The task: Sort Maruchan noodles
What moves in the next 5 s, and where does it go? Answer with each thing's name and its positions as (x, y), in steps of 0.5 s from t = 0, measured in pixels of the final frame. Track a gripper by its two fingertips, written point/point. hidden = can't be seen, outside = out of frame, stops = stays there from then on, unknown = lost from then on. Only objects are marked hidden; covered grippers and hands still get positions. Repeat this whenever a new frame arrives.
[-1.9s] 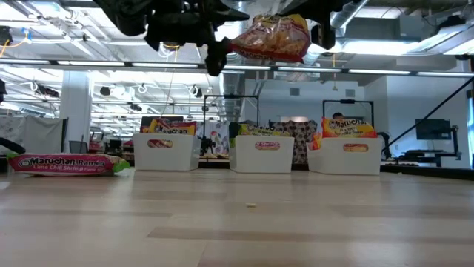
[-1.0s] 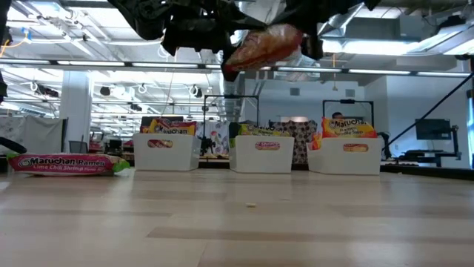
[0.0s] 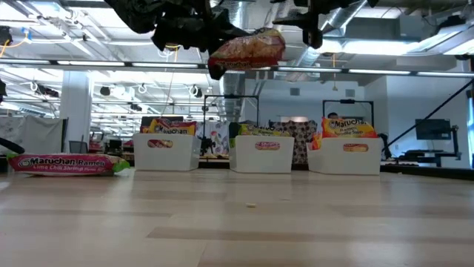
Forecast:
red and yellow ramen packet: (247, 50) (201, 70) (171, 98) (163, 118) (169, 130) (169, 133) (170, 130) (170, 128) (171, 130) stops
robot's left gripper: (253, 41)/(252, 37) (203, 54)/(204, 52) (172, 80)/(174, 78) (163, 103)/(165, 102) (170, 116)/(172, 115) (168, 121)/(173, 119) (175, 110)/(184, 104) (176, 87)/(184, 78) (158, 105)/(169, 98) (156, 131)/(168, 127) (157, 134)/(169, 129)
robot's right gripper: outside/(272, 21) (279, 2)/(281, 22) (283, 20)/(285, 37) (283, 21)/(286, 37) (283, 21)/(286, 37) (283, 21)/(286, 37) (283, 21)/(286, 38) (285, 26)/(288, 42) stops

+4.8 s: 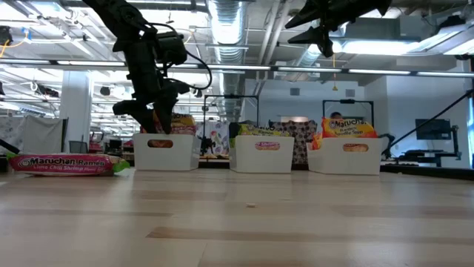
pink and green lime chili shrimp ramen packet: (68, 164) (68, 164) (68, 164) (68, 164) (68, 164) (68, 164) (73, 162) (88, 151) (109, 134) (152, 112) (189, 93)
robot's left gripper: (154, 137)/(166, 133) (159, 121)/(171, 115) (119, 100)/(131, 93) (97, 105)/(107, 98) (87, 140)/(97, 133) (81, 155)/(91, 149) (75, 161)/(88, 154) (87, 168)/(91, 165) (128, 135)/(128, 135) (181, 95)/(181, 95) (200, 77)/(200, 77)
robot's right gripper: (285, 26)/(288, 42) (285, 26)/(288, 42) (285, 26)/(288, 42) (288, 30)/(291, 46) (287, 28)/(290, 44) (287, 29)/(290, 45) (287, 29)/(290, 45) (287, 30)/(290, 46) (287, 30)/(290, 46) (289, 29)/(291, 46) (268, 25)/(274, 47)

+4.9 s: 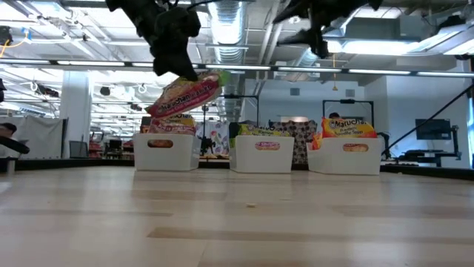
pink and green lime chili shrimp ramen packet: (187, 94) (197, 87) (208, 79) (209, 76) (211, 77) (230, 93) (269, 92) (271, 101) (266, 118) (264, 126) (262, 133)
robot's left gripper: (195, 82)/(195, 82) (209, 69)/(209, 69) (212, 66)/(212, 66) (221, 56)/(221, 56) (224, 53)/(225, 50) (228, 35)/(231, 28) (227, 29)/(231, 24) (222, 37)/(226, 32) (220, 39)/(225, 33) (220, 40)/(224, 35) (218, 44)/(222, 39)
robot's right gripper: (273, 18)/(278, 41) (242, 33)/(249, 57) (230, 41)/(237, 65) (230, 47)/(237, 65) (230, 61)/(231, 63) (246, 75)/(247, 76) (277, 76)/(277, 77) (277, 85)/(277, 86) (271, 100)/(271, 101) (264, 117)/(264, 117) (271, 123)/(271, 124)

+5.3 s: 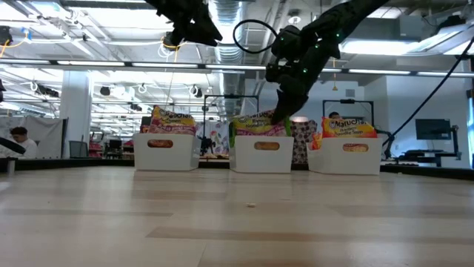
robot's left gripper: (217, 44)/(221, 40) (210, 34)/(214, 28) (187, 8)/outside (162, 17)/(160, 6) (128, 44)/(125, 35) (124, 88)/(122, 82) (126, 92)/(125, 85) stops
robot's right gripper: (272, 124)/(274, 126) (273, 109)/(277, 113) (271, 67)/(277, 76) outside/(279, 10) outside outside outside outside (374, 37)/(373, 50) (373, 43)/(365, 59) (377, 53)/(366, 68)

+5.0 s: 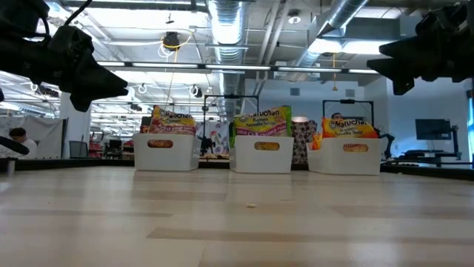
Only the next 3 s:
robot's right gripper: (377, 53)/(366, 68) (380, 62)/(368, 78) stops

